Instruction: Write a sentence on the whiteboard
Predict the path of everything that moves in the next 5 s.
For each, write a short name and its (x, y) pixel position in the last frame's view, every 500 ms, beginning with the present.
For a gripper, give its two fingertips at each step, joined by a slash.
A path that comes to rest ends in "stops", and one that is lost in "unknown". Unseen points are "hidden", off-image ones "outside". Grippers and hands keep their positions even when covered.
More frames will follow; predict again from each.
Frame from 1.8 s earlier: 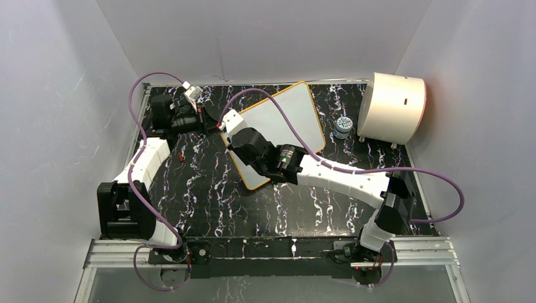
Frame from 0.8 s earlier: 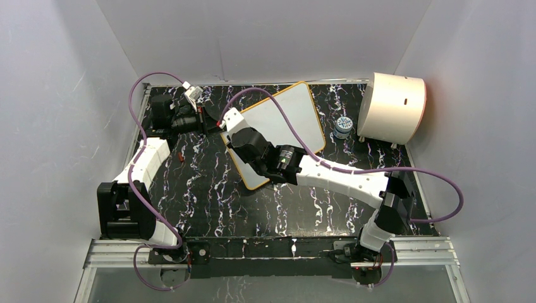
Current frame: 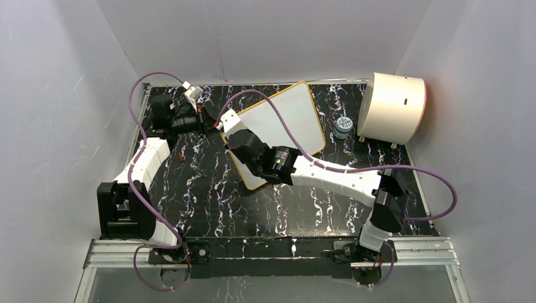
red marker: (228, 146) (228, 145) (228, 144) (228, 147) (227, 149) (226, 149) (226, 150) (227, 150) (229, 152) (231, 152) (239, 146)
robot's right gripper: (240, 142)/(242, 140) (240, 139)/(242, 138) (241, 139)/(243, 137) (242, 142)/(243, 141) (240, 145)/(242, 143) (240, 146)/(241, 145) (239, 147)/(241, 145) (241, 147)/(243, 146) (245, 149)/(246, 147) (246, 149)/(248, 147) (253, 144)/(255, 142)

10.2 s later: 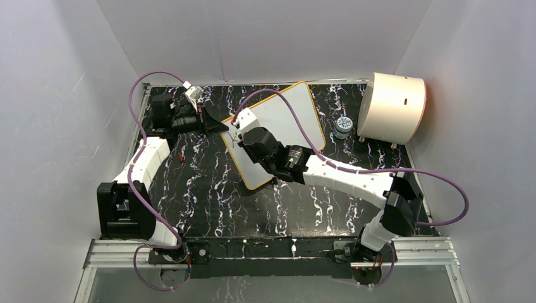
red marker: (241, 144) (242, 145) (242, 146) (243, 146) (243, 143) (245, 140) (247, 142) (251, 144) (262, 138) stops
robot's right gripper: (251, 143)/(252, 142) (251, 143)/(253, 142) (253, 145)/(254, 144) (254, 147)/(256, 146) (252, 143)/(254, 141) (254, 139)/(256, 138) (258, 143)/(260, 142) (259, 145)/(261, 144) (269, 137)/(271, 135) stops

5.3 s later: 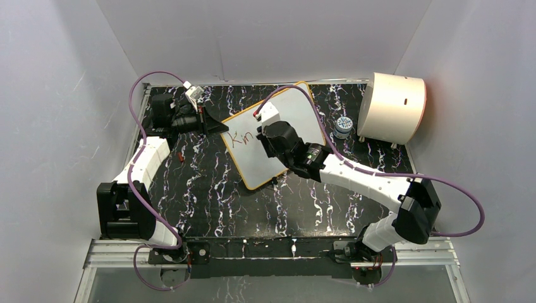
robot's right gripper: (265, 138)/(267, 137) (263, 137)/(265, 135) (261, 137)/(263, 136) (262, 142)/(263, 140) (264, 141)/(266, 140) (263, 134)/(264, 133) (261, 129)/(263, 128) (259, 128)/(261, 127) (260, 132)/(262, 131) (262, 136)/(264, 135) (265, 140)/(266, 139)

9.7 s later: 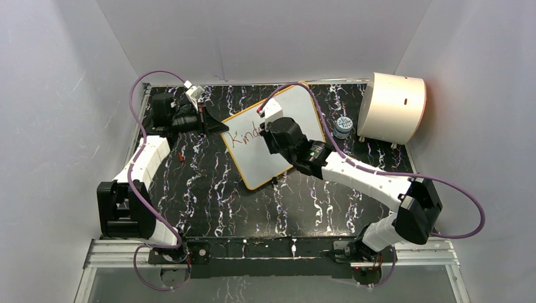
red marker: (263, 133) (264, 131) (265, 133) (269, 131) (272, 128) stops
robot's right gripper: (267, 135)/(268, 133) (269, 133)/(270, 132) (271, 136)/(273, 135) (273, 136)/(275, 135) (275, 131)/(277, 130) (273, 133)/(275, 132) (274, 131)/(276, 130) stops

